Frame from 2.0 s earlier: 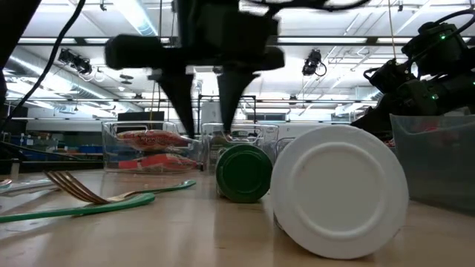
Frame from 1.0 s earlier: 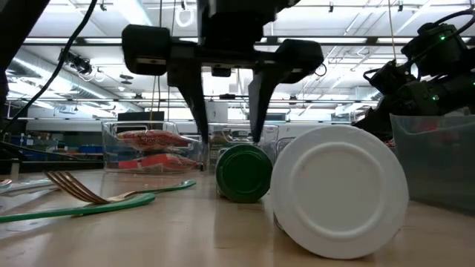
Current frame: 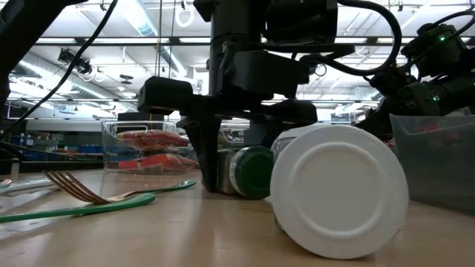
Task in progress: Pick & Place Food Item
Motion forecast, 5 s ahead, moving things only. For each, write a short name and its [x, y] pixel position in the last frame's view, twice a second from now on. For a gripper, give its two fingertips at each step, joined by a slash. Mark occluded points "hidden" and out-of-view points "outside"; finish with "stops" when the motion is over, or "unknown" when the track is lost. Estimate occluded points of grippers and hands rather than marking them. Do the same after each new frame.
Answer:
green-lidded spice jar: [245, 172] [256, 143] [356, 16] hidden hidden [322, 28] [244, 99] [240, 110] [237, 118] [239, 121] [240, 122]
robot's left gripper: [248, 196]/[211, 198] [254, 169]/[219, 168] outside outside outside [328, 22]/[343, 6] [252, 105]/[259, 104] [248, 115]/[253, 116] [245, 124]/[251, 124] [245, 133]/[251, 133] [247, 128]/[253, 128]
robot's right gripper: [347, 134]/[343, 138] [347, 134]/[343, 138] [347, 134]/[343, 137] [347, 133]/[342, 137] [347, 132]/[342, 136] [345, 129]/[341, 133] [327, 117]/[324, 120] [294, 60]/[291, 67] [263, 81]/[259, 85] [252, 77]/[248, 83] [253, 98]/[248, 102]

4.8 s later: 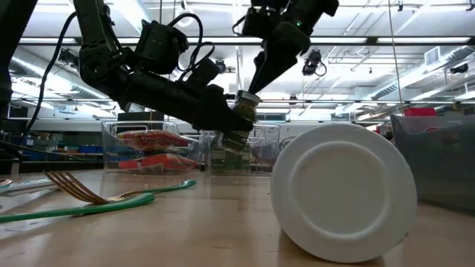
green-lidded spice jar: [240, 122] [240, 121] [240, 120] [241, 116] [242, 96] [248, 84] [253, 100] [222, 82] [222, 46] [250, 77] [260, 103]
robot's left gripper: [247, 128]/[253, 128] [247, 127]/[253, 126] [248, 125]/[254, 125] [249, 125]/[256, 124] [254, 111]/[258, 103] [258, 83]/[257, 68] [245, 79]/[240, 72] outside outside outside outside
robot's right gripper: [256, 91]/[251, 96] [248, 94]/[243, 99] [246, 105]/[242, 106] [249, 106]/[244, 107] [254, 98]/[247, 99] [259, 68]/[248, 74] [264, 74]/[254, 79] [225, 76]/[219, 80] [245, 34]/[238, 45] [265, 65]/[266, 71] [267, 86]/[272, 89]

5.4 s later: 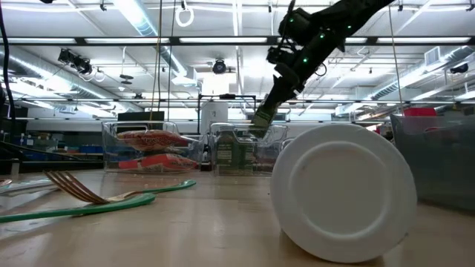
green-lidded spice jar: [265, 116] [262, 136] [266, 143] [269, 151] [268, 152] [268, 152] [267, 154] [266, 158] [265, 162] stops
robot's right gripper: [264, 106]/[268, 107] [262, 126]/[265, 126] [267, 128]/[269, 128] [270, 139]/[270, 139] [268, 139]/[268, 139] [271, 143]/[270, 141] [259, 119]/[258, 118] [249, 100]/[246, 103] [190, 48]/[189, 55] [236, 6]/[231, 19] outside/[283, 8]

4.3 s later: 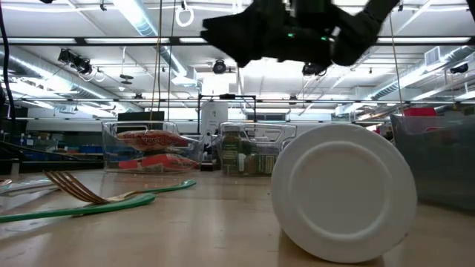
white-lidded seasoning jar: [342, 193] [342, 193] [342, 193] [342, 193] [342, 193] [342, 193] [346, 190] [195, 173] [109, 163] [121, 164] [133, 164]
gold fork with green handle: [120, 188] [120, 188] [120, 188] [120, 188] [120, 188] [120, 188] [120, 188] [106, 184] [100, 181] [104, 180] [109, 180]
robot's left gripper: outside outside outside [215, 40]/outside [221, 64]/[188, 41] [319, 80]/[296, 103] [373, 127]/[353, 151] [260, 161]/[234, 182] [221, 117]/[205, 129] [83, 118]/[74, 120] [65, 166]/[62, 167]
robot's right gripper: [206, 22]/[203, 33] outside/[268, 2] outside/[293, 7] [314, 3]/[305, 15] [356, 42]/[335, 52] [350, 50]/[332, 58] [351, 56]/[333, 63] [350, 56]/[333, 63] [351, 63]/[334, 69] [353, 69]/[335, 73] [353, 70]/[335, 74]

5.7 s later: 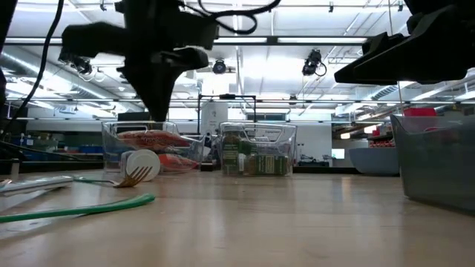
white-lidded seasoning jar: [140, 165] [139, 165] [136, 165] [146, 164] [158, 164] [191, 165] stops
robot's left gripper: [159, 122]/[158, 122] [151, 143]/[122, 150] [155, 156]/[123, 165] [144, 158]/[110, 167] [155, 157]/[133, 165] [207, 140]/[195, 149] [193, 143]/[171, 153] [200, 145]/[184, 154] [195, 145]/[170, 154] [205, 139]/[176, 146] [200, 155]/[169, 163]
robot's right gripper: [354, 75]/[336, 79] [354, 75]/[336, 79] [354, 75]/[336, 79] [354, 75]/[336, 79] [354, 75]/[336, 79] [353, 74]/[335, 77] [353, 74]/[335, 78] [355, 79]/[337, 82] [356, 83]/[338, 86] [356, 85]/[338, 87] [357, 87]/[339, 88]

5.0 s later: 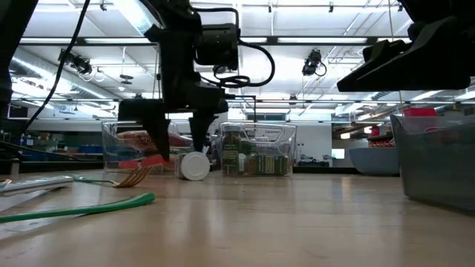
white-lidded seasoning jar: [193, 165] [200, 164] [212, 166] [212, 167] [212, 167] [213, 167] [213, 167] [222, 147] [243, 103] [242, 96] [242, 88]
robot's left gripper: [199, 155]/[167, 161] [204, 157]/[191, 160] [205, 154]/[205, 154] [213, 144]/[212, 144] [223, 140]/[208, 145] [220, 157]/[201, 162] [217, 168]/[199, 173] [213, 167]/[201, 170] [250, 105]/[241, 103] [281, 69]/[277, 61] [245, 90]/[244, 88]
robot's right gripper: [357, 86]/[339, 88] [360, 86]/[340, 89] [360, 85]/[341, 89] [360, 84]/[340, 88] [359, 84]/[340, 88] [361, 88]/[341, 91] [362, 91]/[342, 94] [362, 91]/[342, 93] [362, 90]/[342, 93] [347, 60]/[332, 66] [300, 93]/[295, 94]

